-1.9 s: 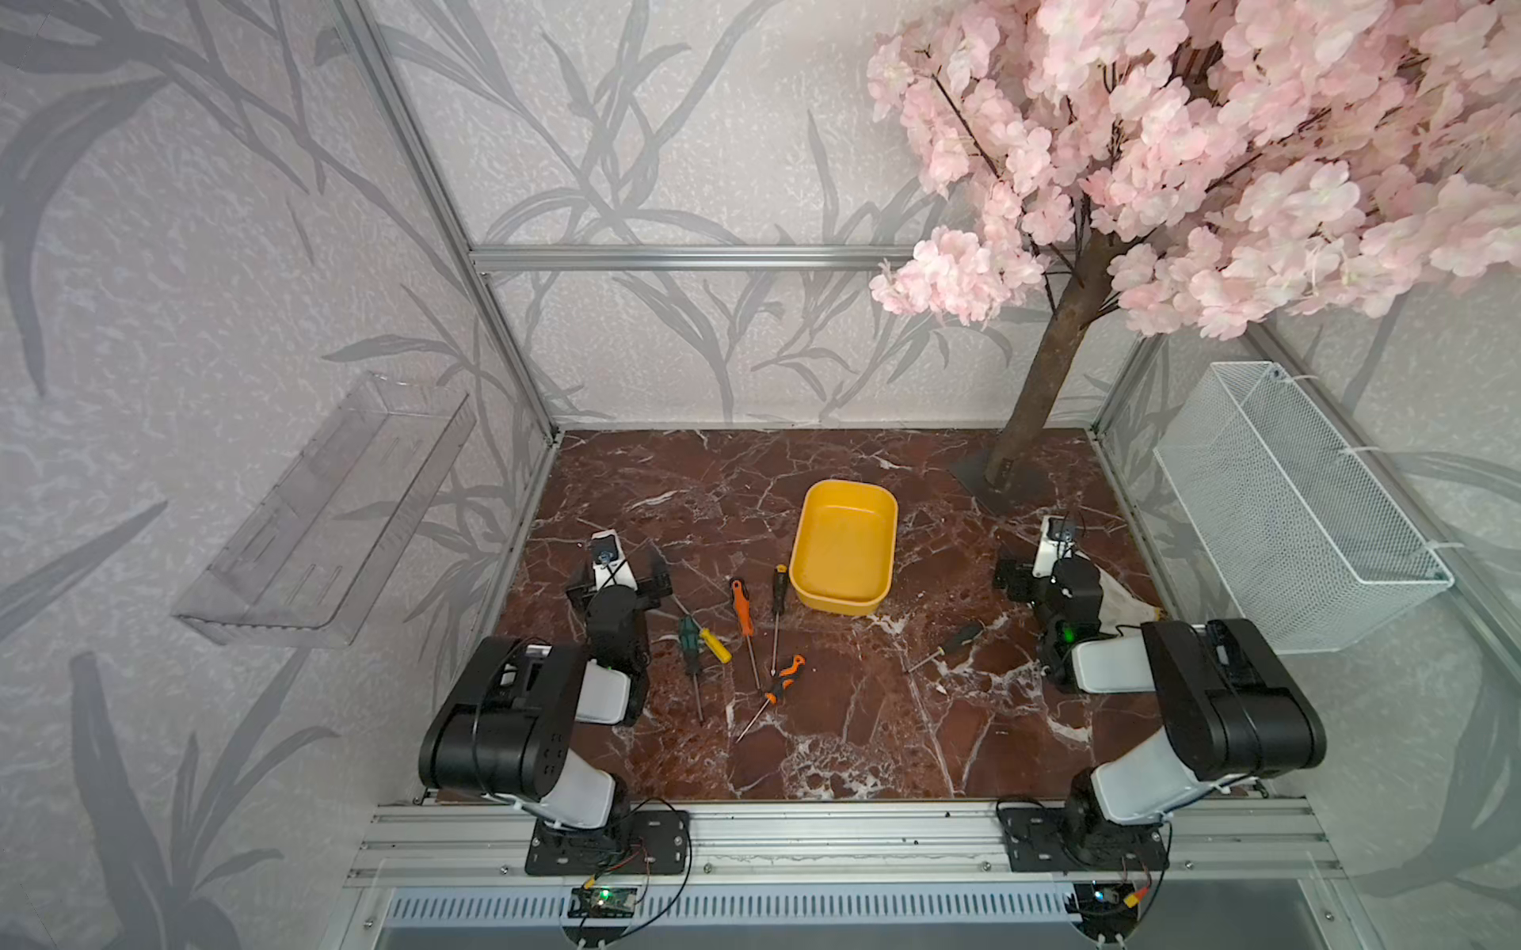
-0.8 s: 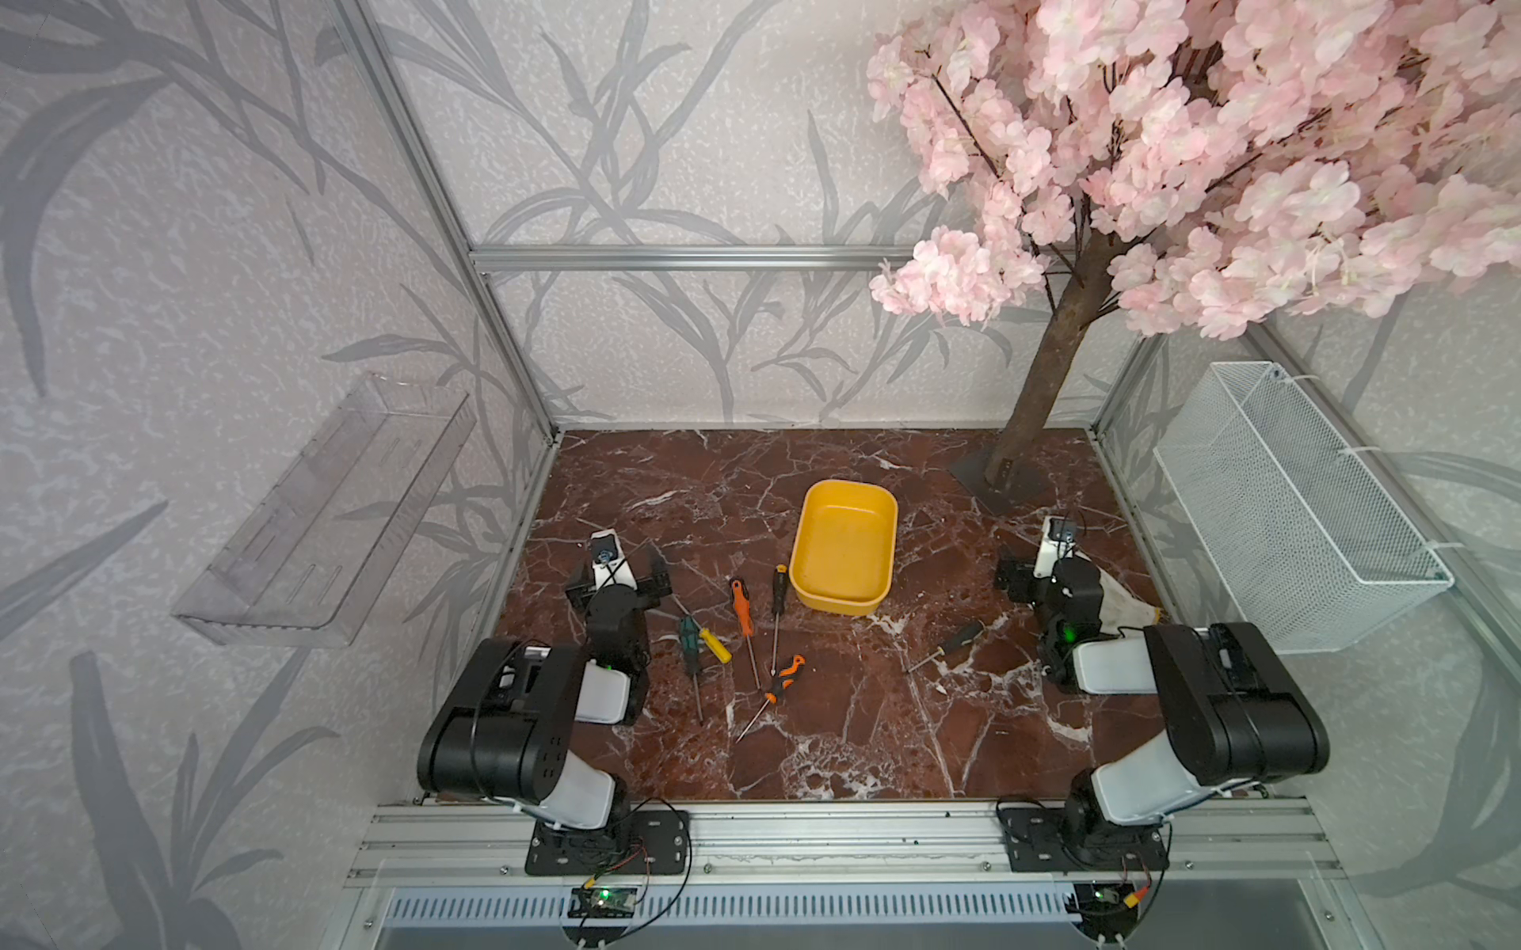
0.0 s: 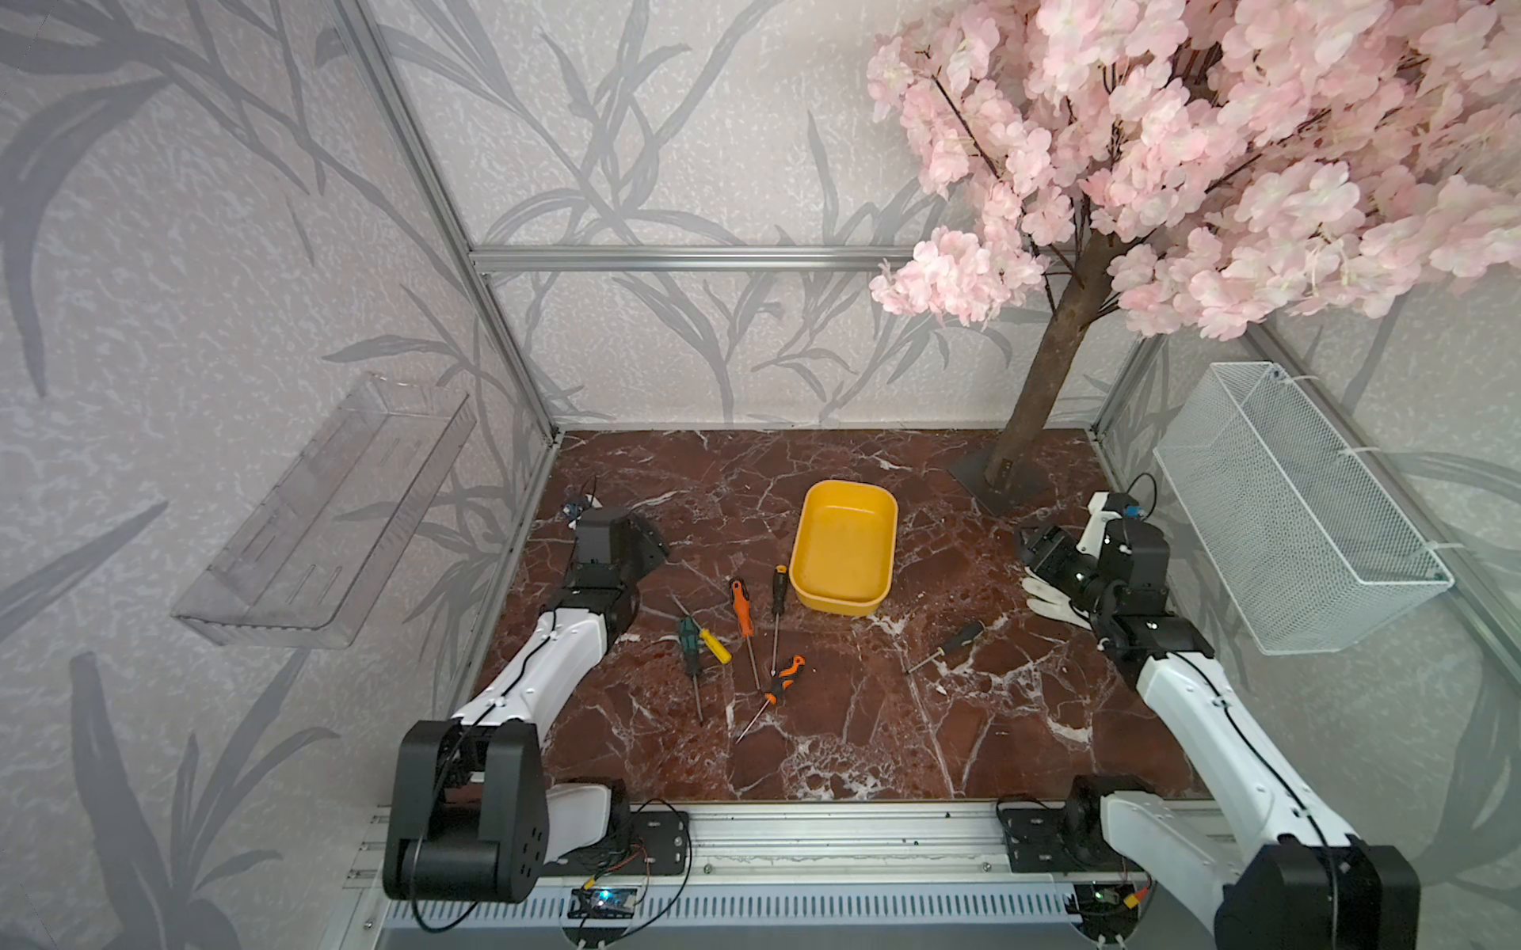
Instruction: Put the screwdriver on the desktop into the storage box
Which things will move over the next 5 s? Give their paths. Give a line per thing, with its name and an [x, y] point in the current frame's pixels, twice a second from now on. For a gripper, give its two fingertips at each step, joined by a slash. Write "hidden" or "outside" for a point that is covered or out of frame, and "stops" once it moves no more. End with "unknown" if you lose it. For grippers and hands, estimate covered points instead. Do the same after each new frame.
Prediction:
green-handled screwdriver: [692, 655] [692, 655] [692, 655] [693, 653] [696, 636] hidden [822, 537] stops
left gripper: [599, 537]/[663, 544] [648, 606]/[697, 610] [669, 638]/[706, 636] [678, 643]/[706, 640] [707, 601]/[728, 601] [791, 519]/[812, 520] [813, 528]/[832, 530] [814, 535]/[840, 538] [815, 523]/[849, 526] [798, 532]/[834, 534] [758, 570]/[793, 571]
right gripper: [1027, 546]/[1060, 577] [980, 573]/[992, 603] [966, 579]/[973, 610] [966, 580]/[973, 611] [967, 583]/[974, 614] [967, 588]/[972, 619] stops

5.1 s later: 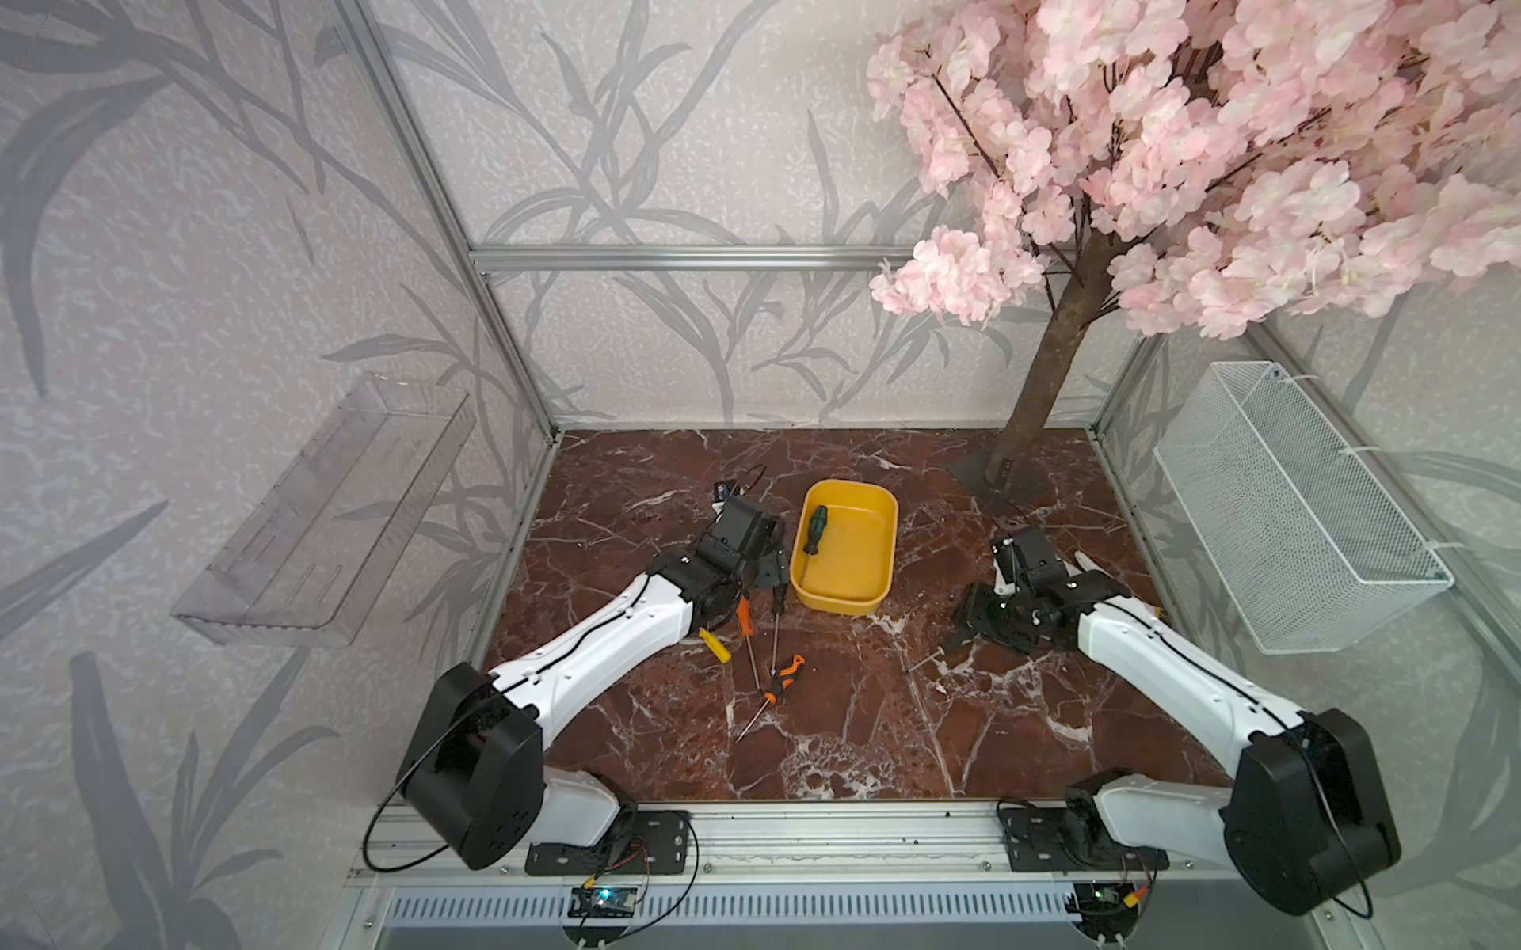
thick black and yellow screwdriver: [953, 641] [953, 641] [953, 641] [948, 644] [947, 634] [922, 589] [864, 552] [836, 538] [825, 549] stops
left gripper: [749, 579]/[784, 579] [739, 587]/[780, 587] [744, 587]/[782, 589] [744, 587]/[782, 589] [743, 587]/[781, 589] [738, 590]/[776, 590] [722, 596]/[758, 598] [712, 598]/[750, 599] [712, 601]/[750, 604] [720, 615]/[754, 619] [747, 644]/[780, 649]
right gripper: [962, 596]/[967, 627] [955, 615]/[967, 644] [946, 629]/[962, 651] [943, 632]/[960, 644] [943, 620]/[959, 629] [917, 575]/[934, 581] [858, 539]/[876, 543] [830, 526]/[849, 530] [826, 528]/[847, 537] [845, 519]/[862, 537] [895, 558]/[908, 581]

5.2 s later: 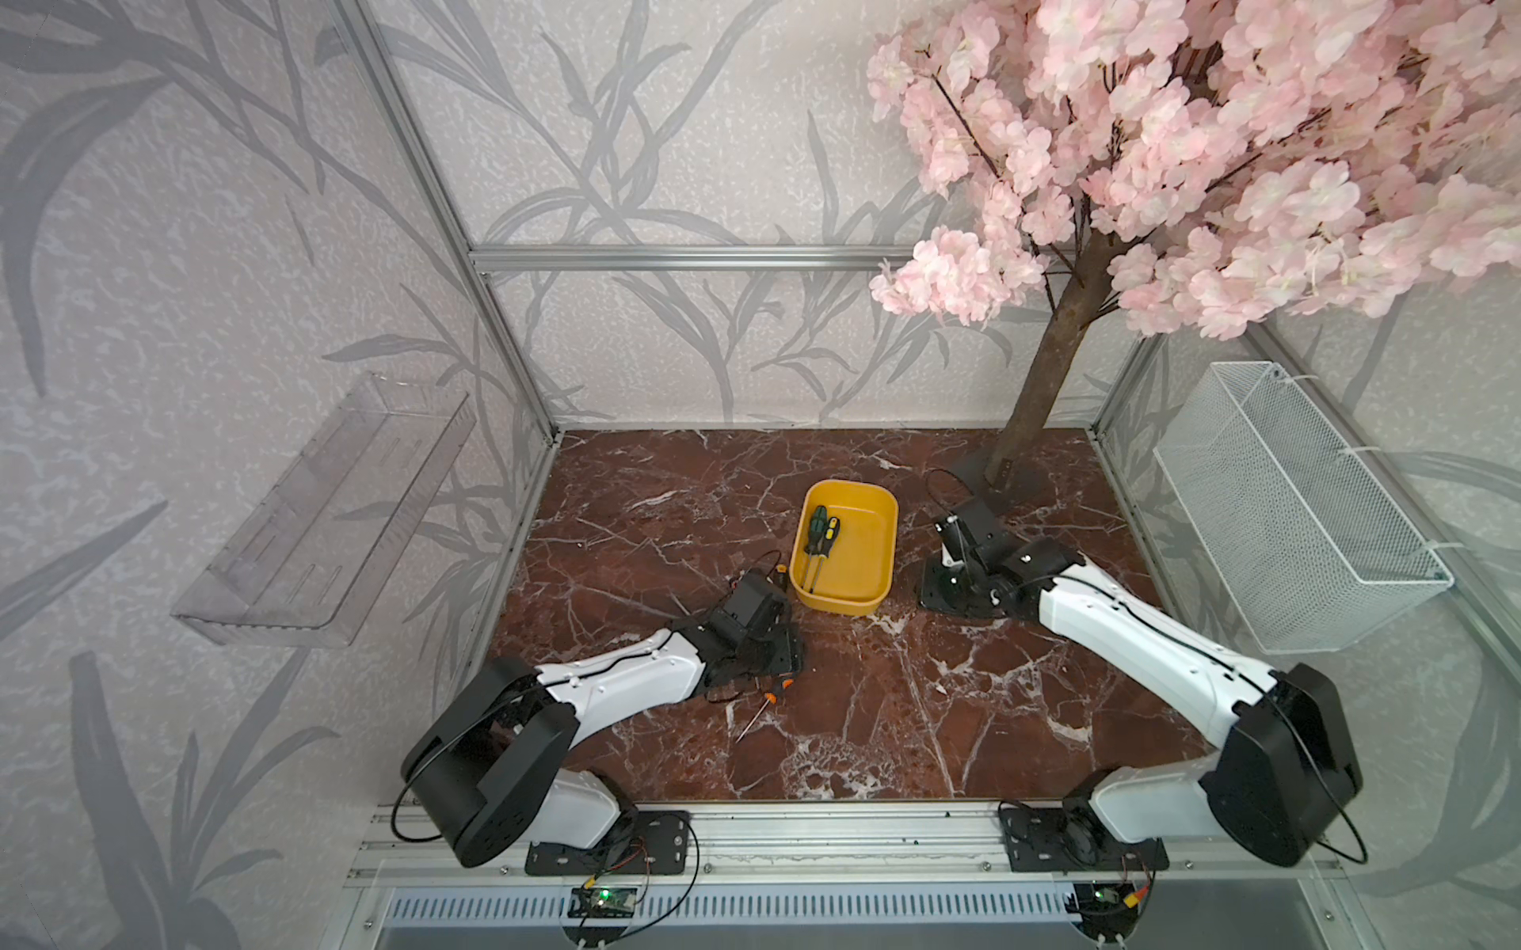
orange and black screwdriver: [777, 689] [778, 690] [780, 693] [787, 693] [813, 637] hidden hidden [858, 544] [859, 561] stops
left gripper: [763, 660]/[796, 665] [772, 677]/[804, 684] [777, 682]/[806, 691] [783, 680]/[805, 687] [809, 626]/[830, 631] [838, 556]/[857, 560] [848, 534]/[867, 539] [852, 536]/[871, 543] [843, 536]/[871, 545] [825, 532]/[856, 537] [777, 575]/[808, 579]
right gripper: [922, 587]/[934, 610] [936, 601]/[945, 625] [934, 601]/[943, 625] [934, 601]/[943, 625] [935, 601]/[945, 626] [942, 607]/[952, 633] [947, 612]/[957, 638] [950, 615]/[960, 641] [949, 614]/[959, 640] [943, 610]/[953, 636] [915, 596]/[920, 622]

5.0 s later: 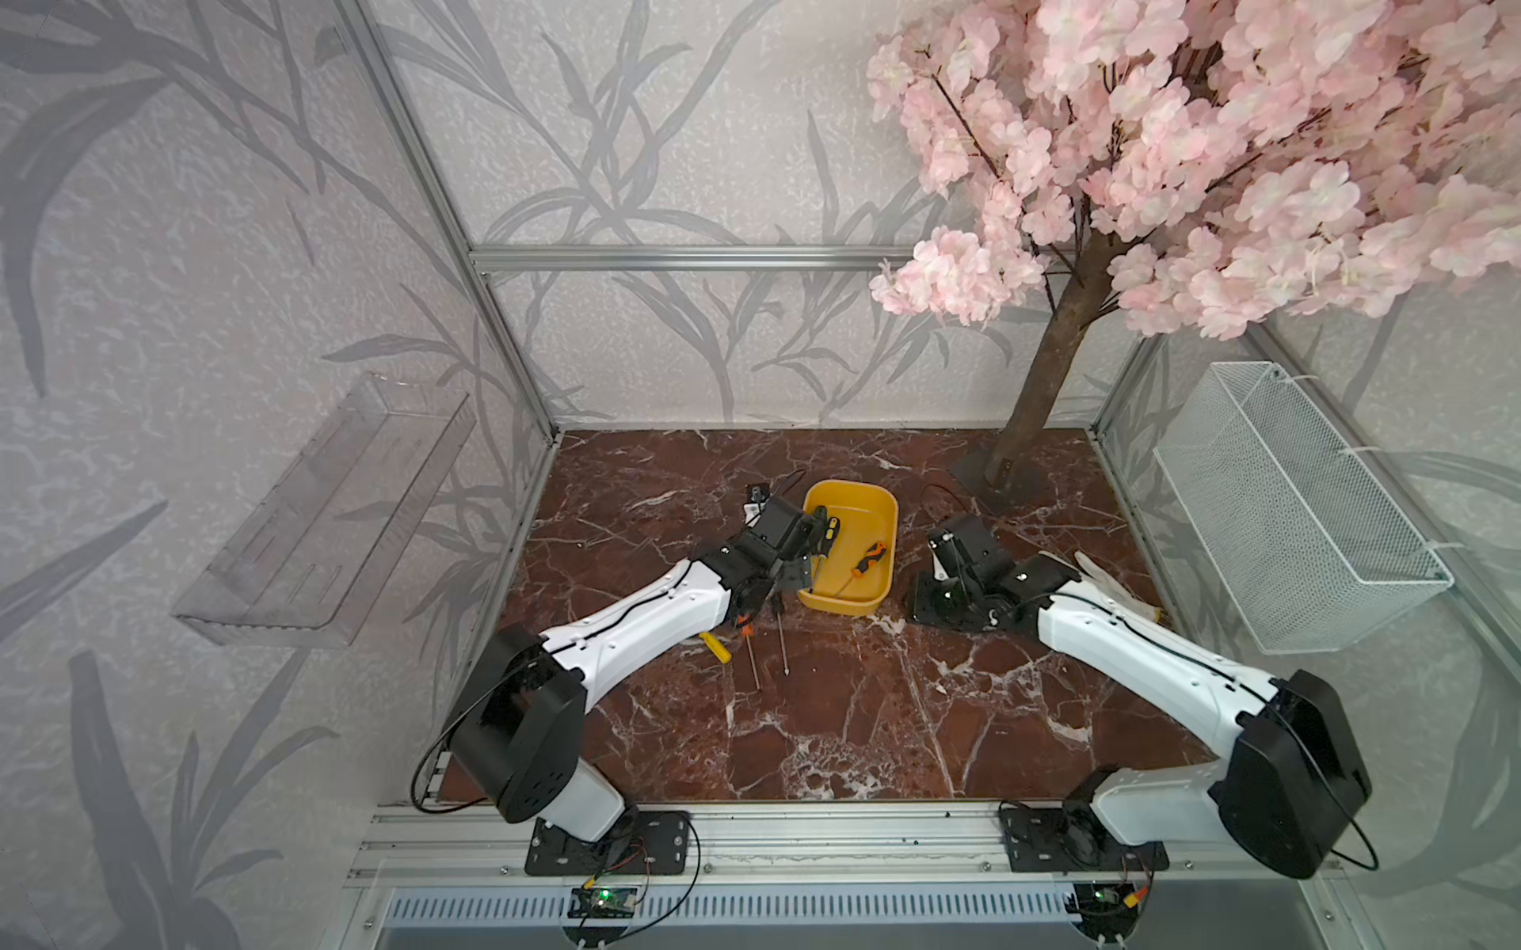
orange-handled screwdriver: [744, 620] [744, 620] [744, 620] [744, 620] [744, 620] [762, 577] [784, 522] [846, 518] [857, 535] stops
left gripper: [777, 575]/[808, 579] [744, 603]/[777, 606] [730, 608]/[763, 610] [729, 609]/[759, 611] [734, 613]/[756, 613] [752, 569]/[774, 571] [775, 515]/[796, 518] [841, 513]/[863, 515] [852, 527]/[873, 532] [849, 532]/[875, 537] [827, 534]/[856, 539]

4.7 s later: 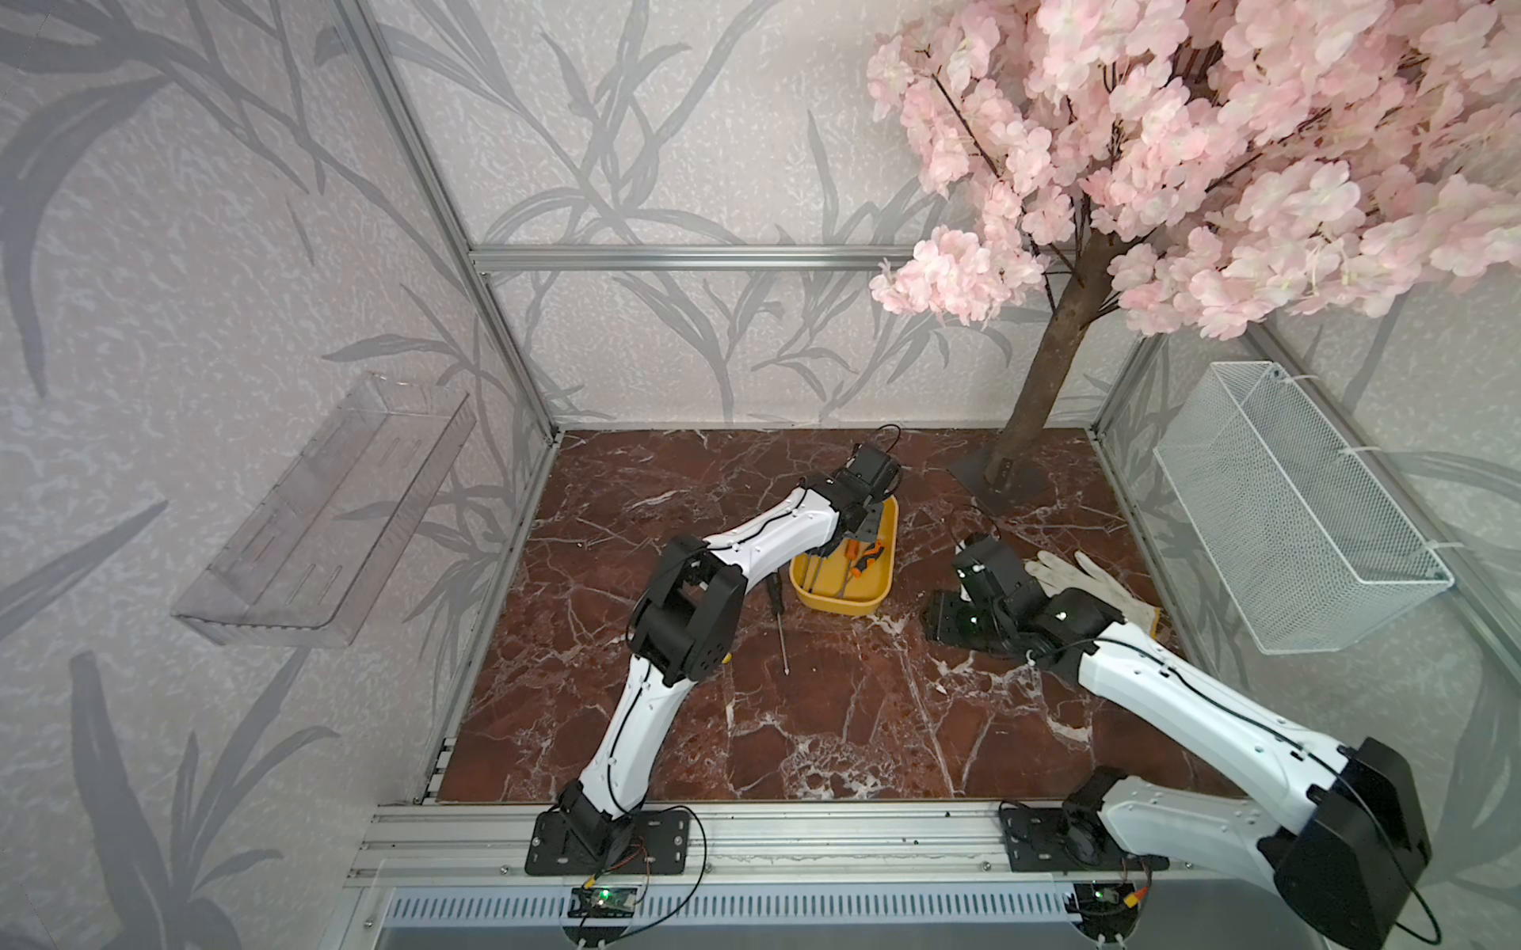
slim black screwdriver: [777, 606] [777, 606] [777, 606] [777, 606] [777, 606] [777, 606] [777, 606] [775, 588] [815, 533] [840, 530] [850, 538]
left gripper: [846, 532]/[875, 537] [814, 535]/[844, 540] [781, 557]/[810, 560] [763, 584]/[793, 587] [762, 600]/[790, 602] [765, 606]/[787, 608] [768, 606]/[784, 608] [770, 579]/[786, 581] [810, 519]/[827, 522] [837, 522]/[854, 524] [848, 531]/[864, 536]

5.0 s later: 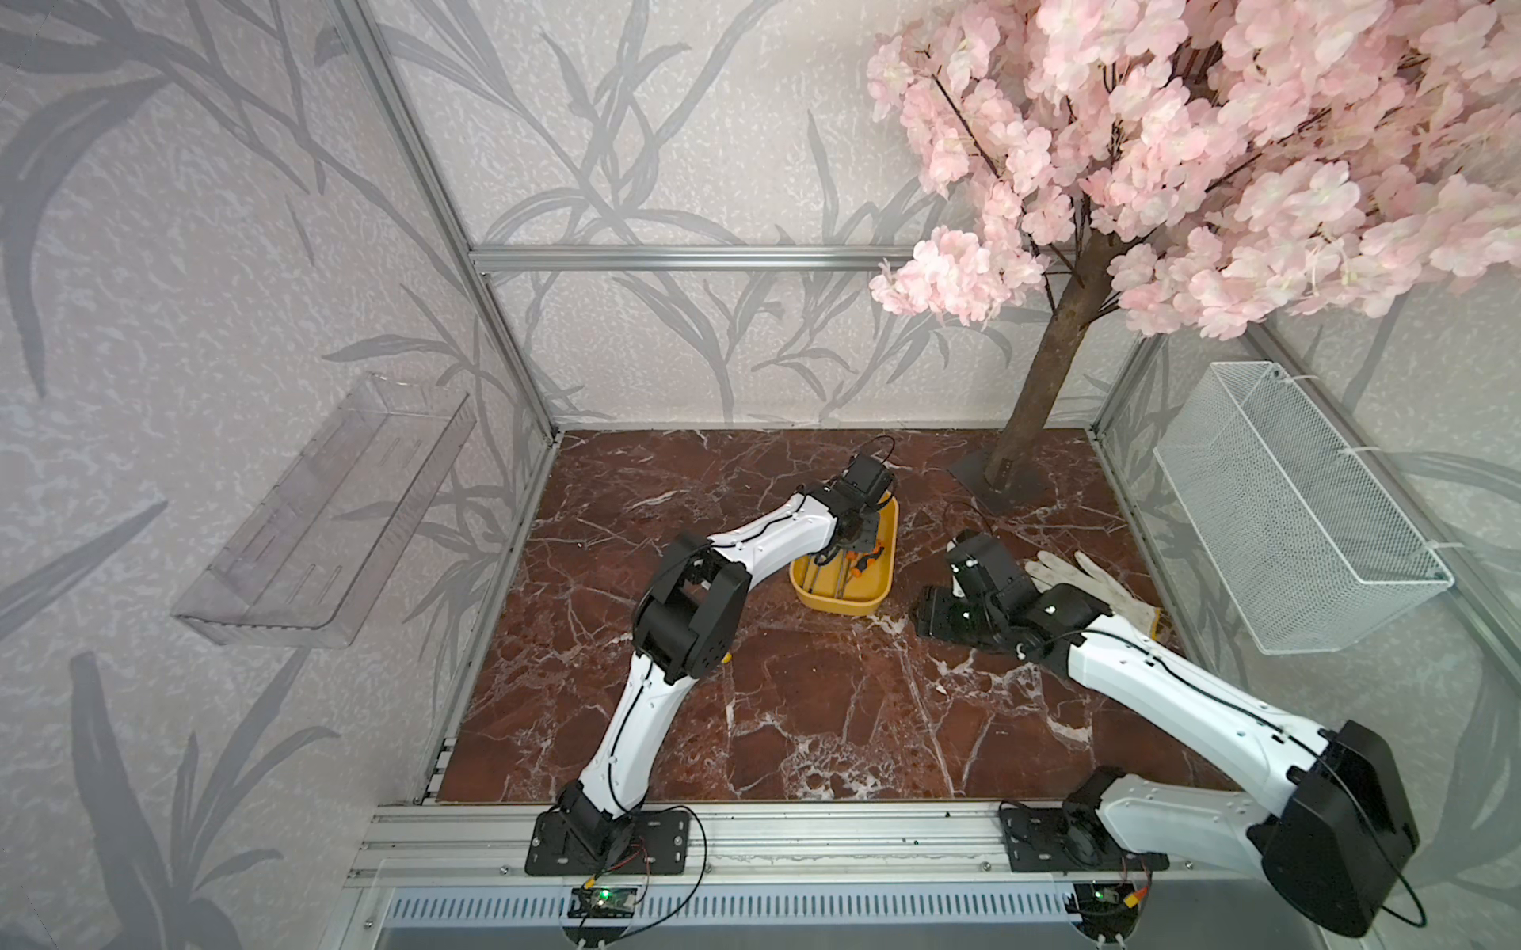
yellow-handled screwdriver: [708, 636] [708, 636] [708, 636] [708, 636] [708, 636] [708, 636] [708, 636] [705, 636] [715, 623] [737, 601] [758, 587]
left gripper: [848, 532]/[865, 537] [839, 532]/[867, 539] [798, 551]/[827, 556] [729, 591]/[760, 596] [683, 619]/[714, 620] [678, 625]/[707, 619] [683, 625]/[703, 618] [686, 623]/[699, 617] [700, 607]/[712, 602] [721, 584]/[732, 578] [737, 570]/[749, 563]
right gripper: [922, 606]/[927, 634] [920, 606]/[924, 634] [911, 602]/[916, 632] [900, 605]/[905, 634] [894, 606]/[898, 634] [894, 606]/[899, 634] [897, 606]/[902, 634] [898, 606]/[903, 634] [898, 606]/[903, 634] [834, 615]/[848, 642] [782, 610]/[801, 634]

